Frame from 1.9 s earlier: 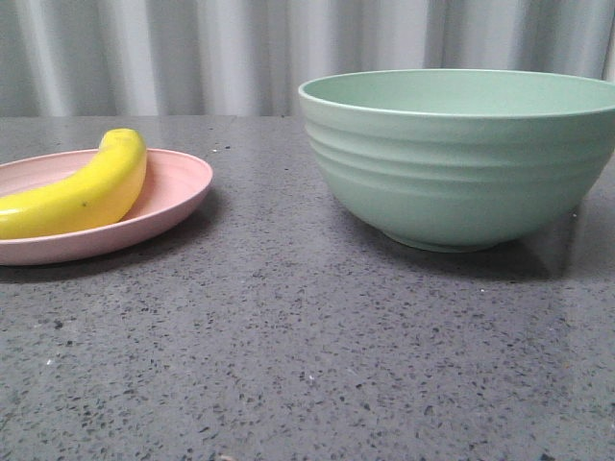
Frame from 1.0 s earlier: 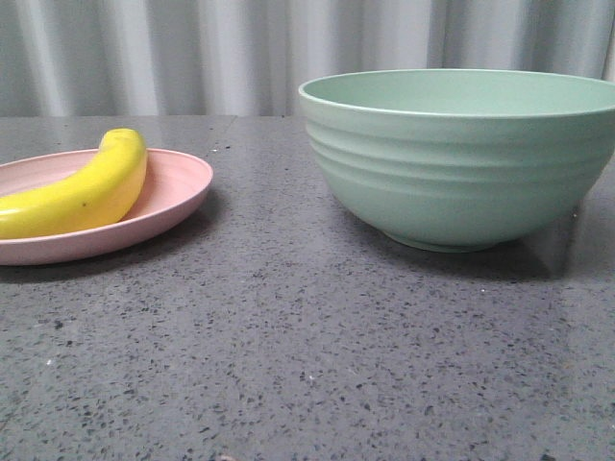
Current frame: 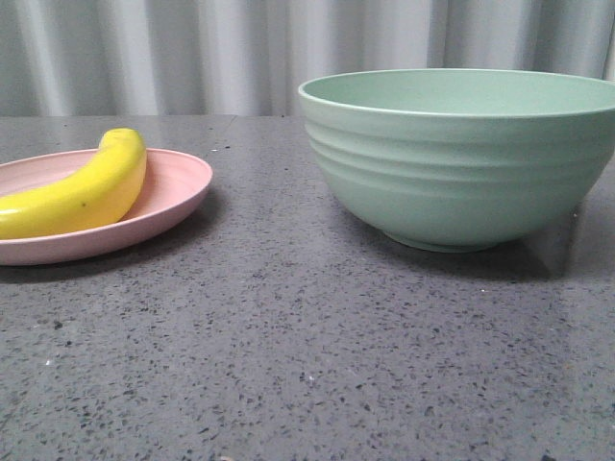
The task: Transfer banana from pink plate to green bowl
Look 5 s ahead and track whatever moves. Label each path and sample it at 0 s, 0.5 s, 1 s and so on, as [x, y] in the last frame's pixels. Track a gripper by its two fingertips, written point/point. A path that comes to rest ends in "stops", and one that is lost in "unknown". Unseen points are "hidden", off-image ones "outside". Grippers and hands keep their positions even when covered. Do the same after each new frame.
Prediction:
yellow banana: [73, 194] [73, 194] [73, 194] [73, 194] [73, 194] [73, 194] [73, 194] [73, 194] [73, 194] [71, 192] [90, 156]
left black gripper: outside outside outside outside outside outside outside [94, 188]/[19, 186] [85, 218]/[25, 202] [71, 228]/[33, 206] [103, 195]/[69, 172]

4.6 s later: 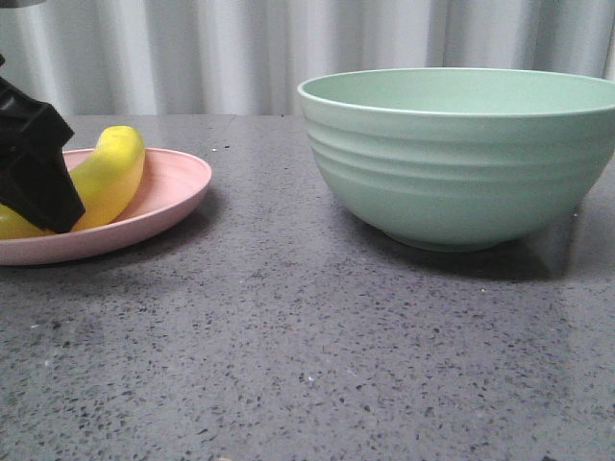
yellow banana: [70, 192] [95, 147] [121, 102] [146, 58] [238, 61] [252, 67] [248, 69] [249, 60] [325, 74] [419, 95] [473, 114]
left black gripper: [68, 229]/[35, 206] [111, 186]/[78, 164] [154, 143]/[122, 122] [197, 101]/[165, 81] [293, 115]/[252, 86] [313, 124]/[267, 92] [308, 127]/[262, 94] [341, 46]/[246, 26] outside outside outside
right black gripper: outside outside outside outside outside [392, 39]/[533, 0] [379, 53]/[536, 15] [341, 27]/[410, 17] [365, 31]/[419, 27] [406, 47]/[469, 39] [436, 51]/[504, 42]

